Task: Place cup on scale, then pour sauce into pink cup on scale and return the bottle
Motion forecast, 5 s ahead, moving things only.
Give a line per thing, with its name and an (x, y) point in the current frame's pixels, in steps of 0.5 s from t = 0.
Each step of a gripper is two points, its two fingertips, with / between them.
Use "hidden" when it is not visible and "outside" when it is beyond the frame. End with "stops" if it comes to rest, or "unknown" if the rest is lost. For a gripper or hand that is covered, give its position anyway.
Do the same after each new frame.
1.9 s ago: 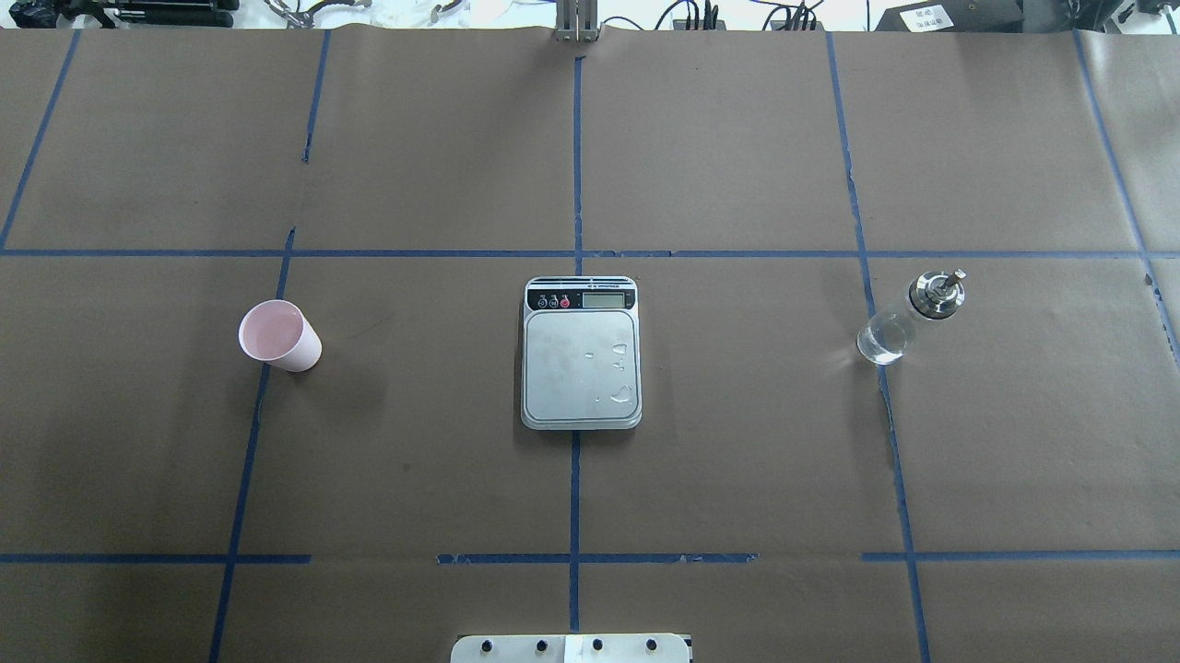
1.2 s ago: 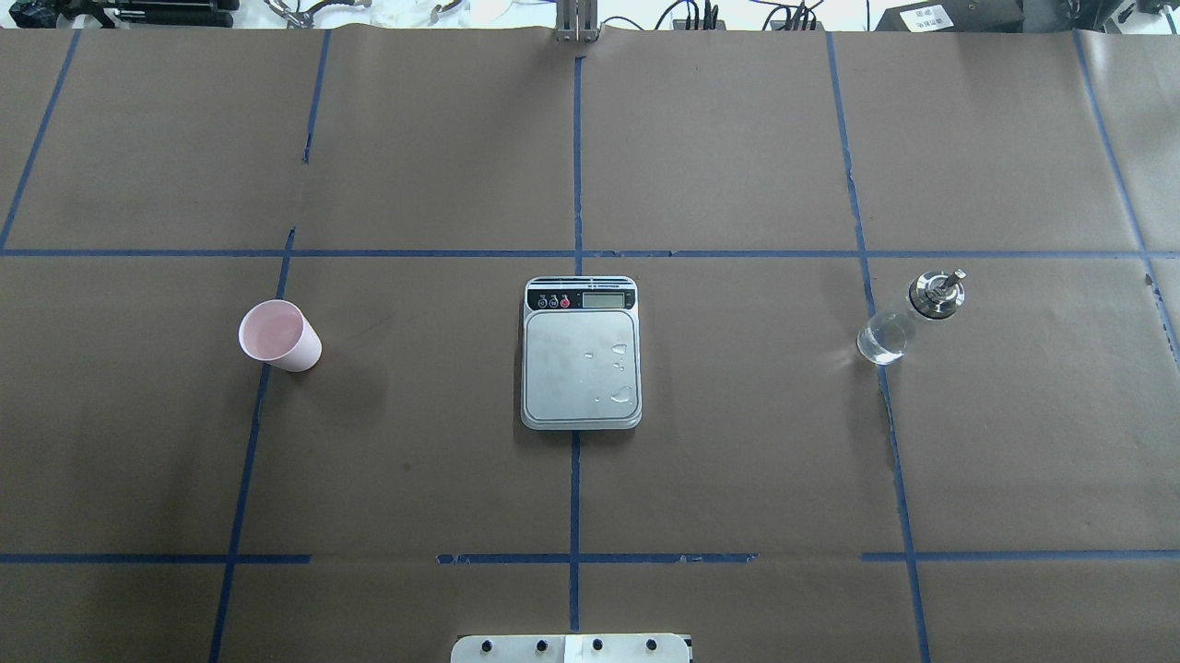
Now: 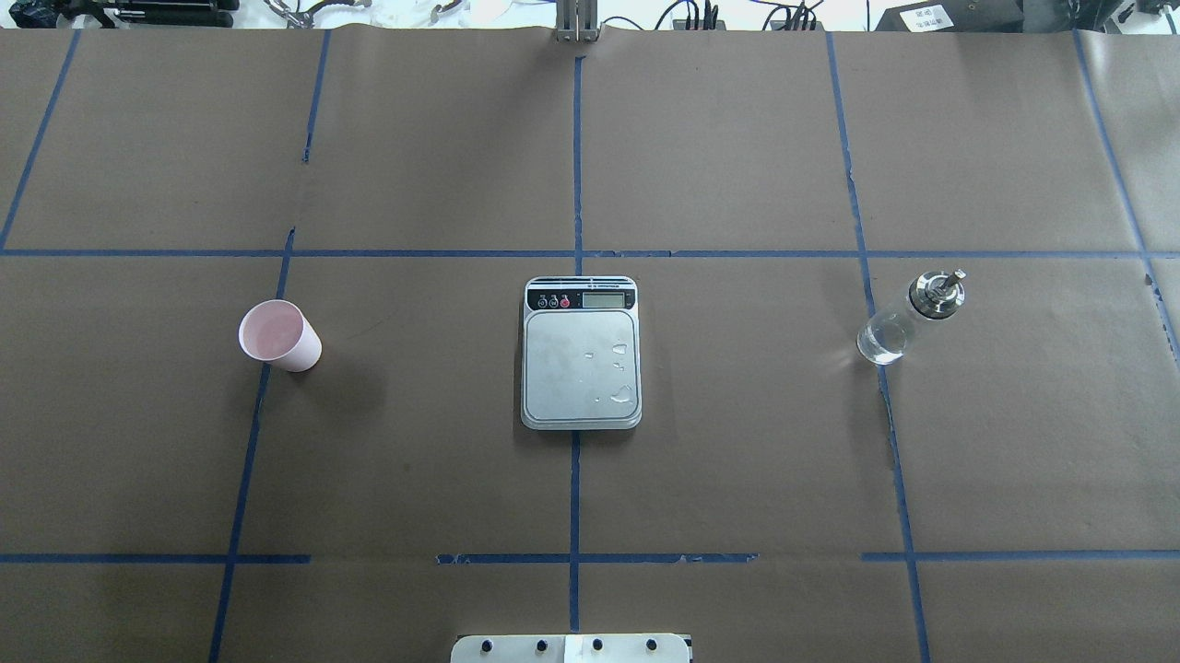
pink cup: (280, 335) (280, 335) (280, 335) (280, 335) (280, 335) (280, 335) (280, 335) (280, 335) (283, 334) (328, 320) (373, 306)
robot's left gripper: outside (40, 189)/(112, 183) (107, 229)/(184, 218) (155, 286)/(231, 274) (188, 321)/(261, 309) (209, 329)/(281, 318) (219, 334)/(278, 325) (235, 335)/(268, 330) (243, 340)/(268, 336) (260, 347)/(262, 346) (311, 324)/(313, 324)

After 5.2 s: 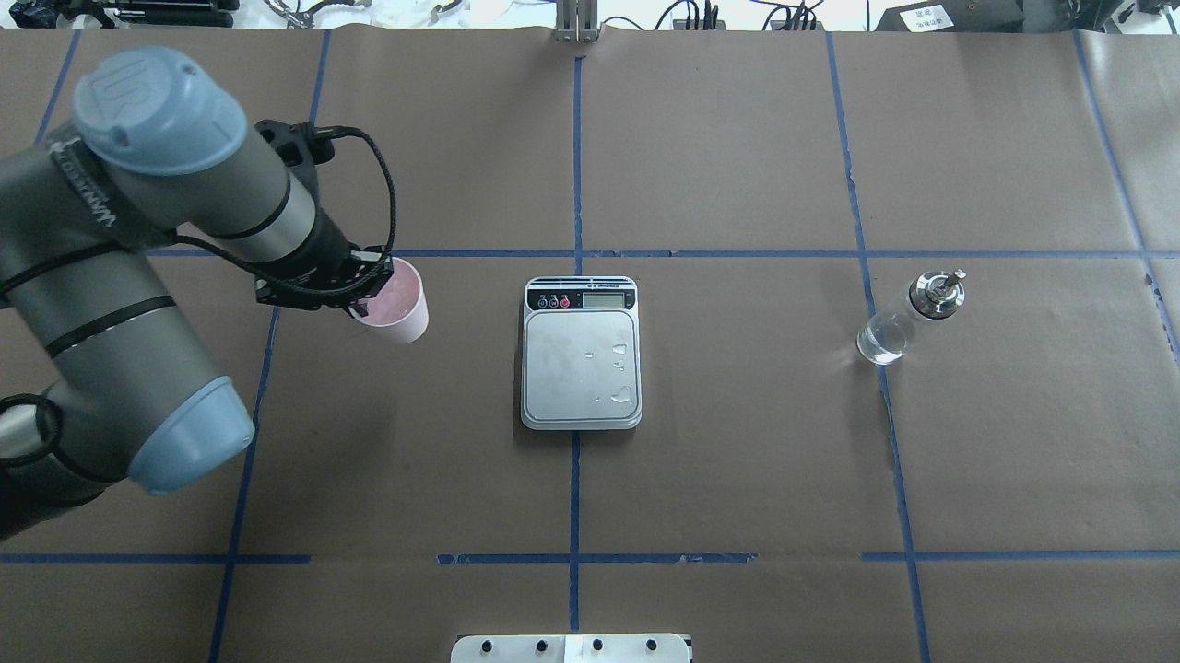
pink cup: (391, 300) (487, 304) (555, 314) (572, 337) (581, 350) stops
robot's left gripper: (353, 310)/(356, 309) (469, 283)/(471, 282) (533, 335)/(535, 334) (547, 356)/(549, 356) (549, 356)/(553, 354) (514, 357)/(581, 336) (453, 347)/(532, 327) (343, 299)/(426, 285) (194, 249)/(281, 248) (95, 201)/(185, 212) (90, 196)/(179, 207)
robot's right gripper: outside outside outside outside outside outside outside outside (1110, 322)/outside (958, 356)/(1045, 359) (886, 374)/(967, 372)

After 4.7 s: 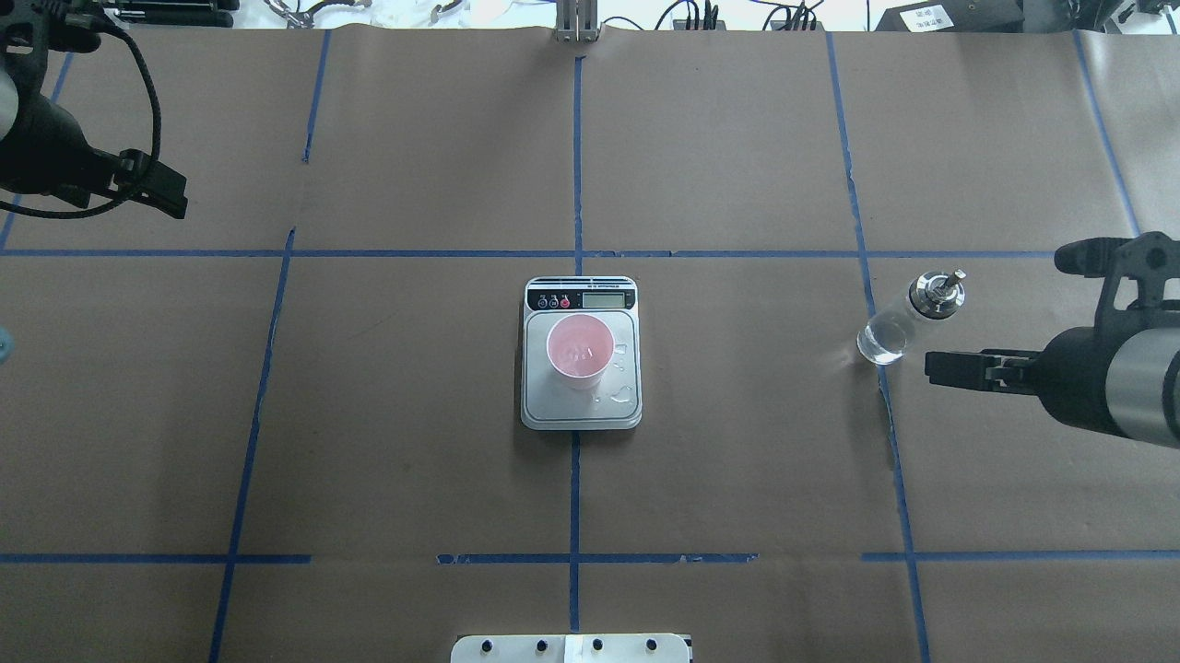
robot's right gripper: (931, 364)/(1016, 366) (870, 373)/(949, 371) (881, 364)/(958, 361) (887, 367)/(963, 361) (891, 368)/(966, 359) (885, 372)/(959, 362) (876, 371)/(949, 361) (884, 354)/(958, 345) (874, 340)/(947, 330) (872, 334)/(945, 325) (878, 327)/(951, 319)

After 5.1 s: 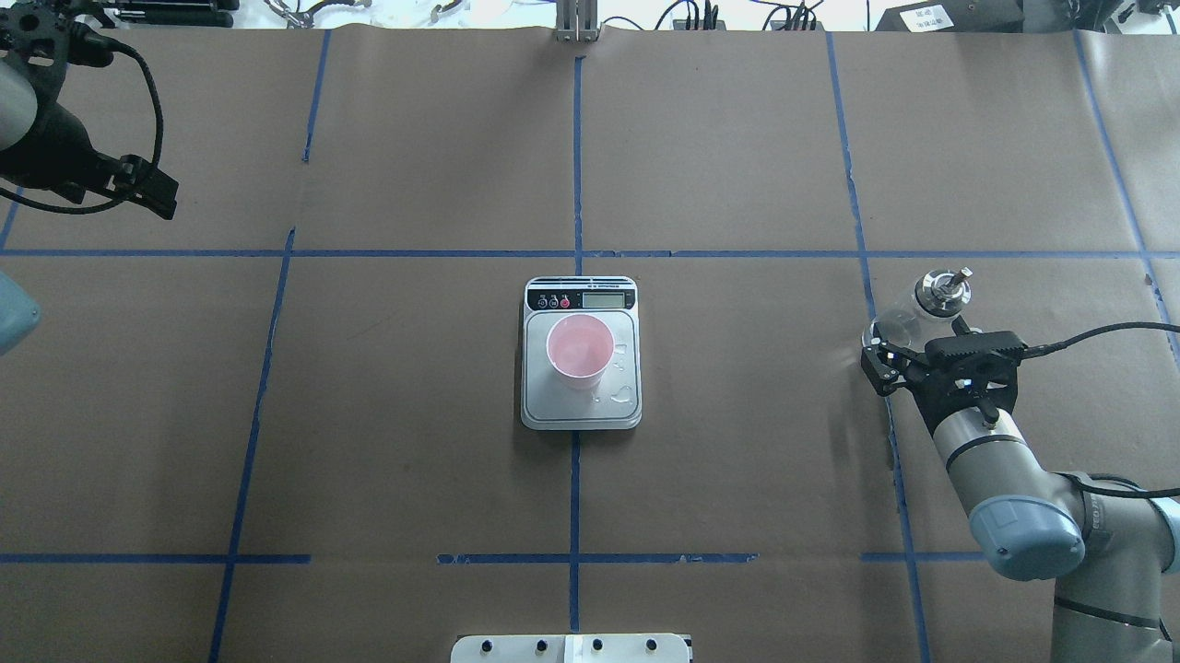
clear glass bottle with metal spout: (914, 317) (904, 310) (891, 301) (857, 269) (823, 238) (789, 207) (757, 203) (732, 213) (735, 230) (737, 248) (731, 250)
robot's left gripper: (82, 195)/(167, 210) (82, 195)/(167, 210) (85, 194)/(170, 209) (82, 192)/(167, 207) (61, 185)/(146, 203) outside/(53, 185) outside outside outside outside outside
robot's right gripper: (878, 327)/(950, 319) (865, 320)/(933, 312) (862, 295)/(912, 289) (848, 264)/(899, 254) (805, 226)/(861, 209) (776, 219)/(830, 194) (744, 214)/(791, 178) (730, 230)/(770, 193) (731, 243)/(764, 210) (735, 250)/(758, 218) (735, 252)/(749, 220)

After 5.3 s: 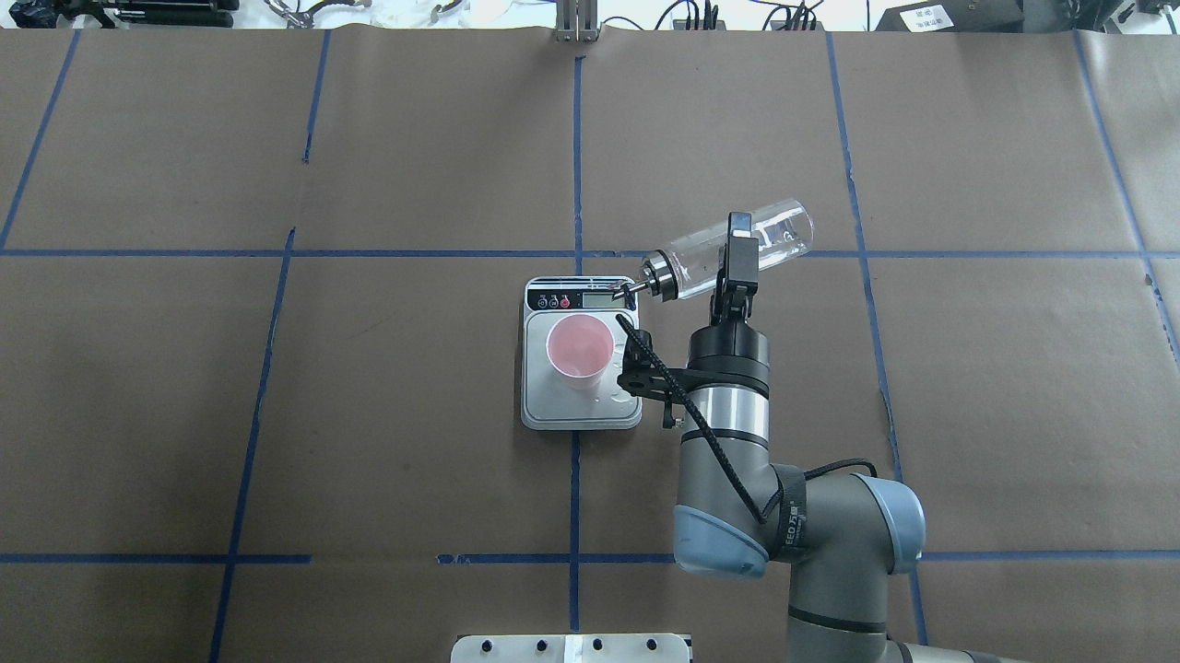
clear glass bottle with metal spout: (726, 250) (720, 248) (716, 245) (717, 245) (720, 246) (722, 247) (721, 250) (718, 254) (715, 258) (706, 254) (692, 256)
robot's right gripper: (730, 250)/(739, 218) (727, 246)/(729, 213) (728, 243)/(723, 212) (721, 239)/(712, 209) (726, 238)/(717, 208) (732, 241)/(725, 211) (735, 249)/(731, 220) (728, 253)/(726, 224) (721, 253)/(723, 223) (710, 249)/(720, 216) (681, 254)/(717, 219)

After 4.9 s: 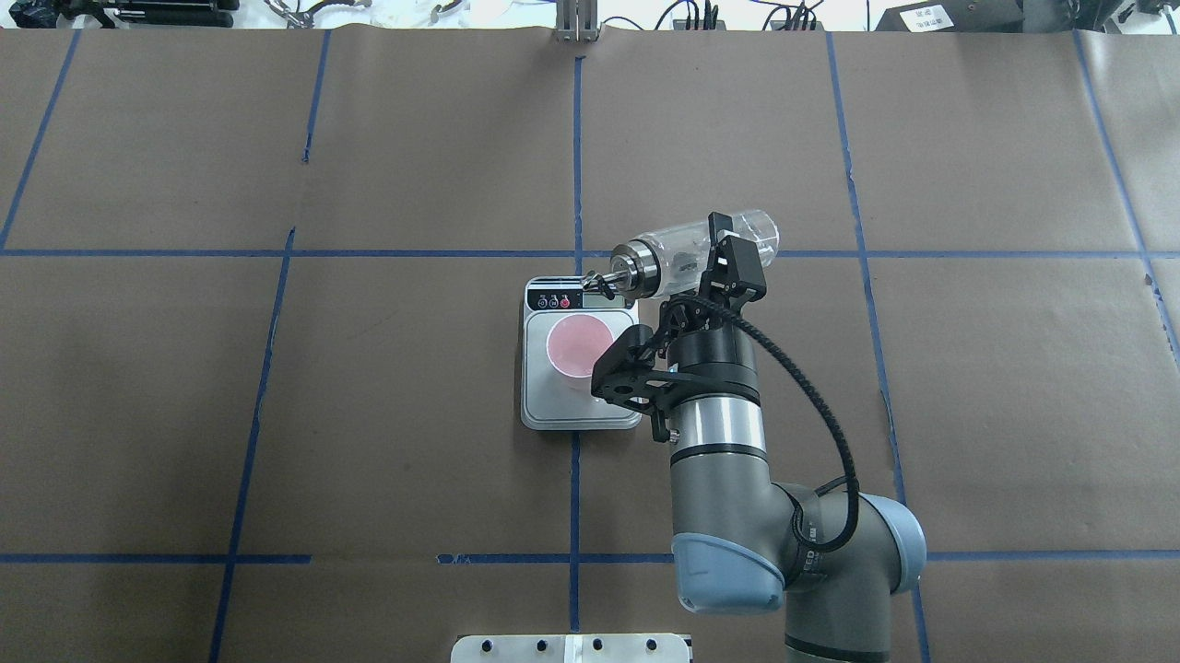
clear glass bottle with metal spout: (691, 256) (695, 256) (759, 259) (851, 254) (900, 251) (900, 266) (899, 280) (897, 293) (896, 306) stops
robot's right gripper: (686, 254)/(717, 219) (681, 256)/(729, 224) (728, 261)/(783, 237) (834, 252)/(893, 235) (866, 252)/(925, 250) (861, 263)/(914, 269) (866, 273)/(917, 283) (869, 281)/(918, 292) (867, 293)/(917, 304) stops

